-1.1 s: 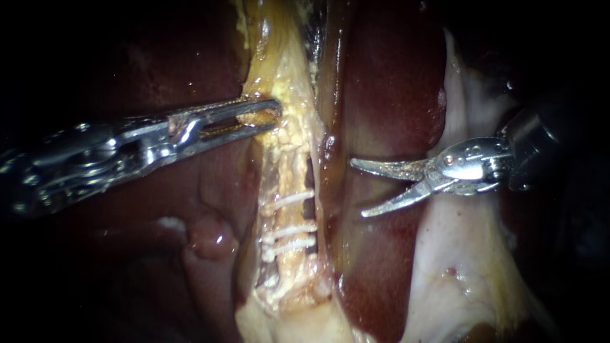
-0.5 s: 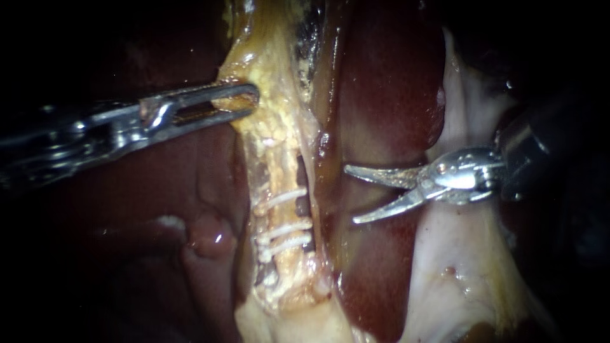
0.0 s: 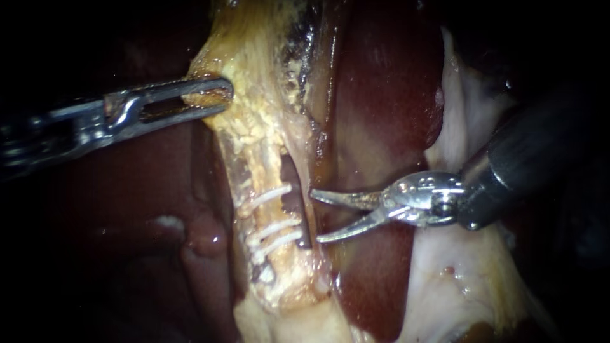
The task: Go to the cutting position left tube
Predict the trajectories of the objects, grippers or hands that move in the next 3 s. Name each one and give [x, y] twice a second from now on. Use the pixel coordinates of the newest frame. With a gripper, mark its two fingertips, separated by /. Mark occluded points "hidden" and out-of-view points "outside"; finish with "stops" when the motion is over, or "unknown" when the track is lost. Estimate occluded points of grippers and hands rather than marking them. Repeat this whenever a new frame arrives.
right gripper: [311, 193]/[317, 239] [294, 195]/[299, 237] [279, 198]/[281, 238] [268, 207]/[268, 248] [256, 216]/[255, 259] [233, 219]/[240, 262] [209, 216]/[229, 256]

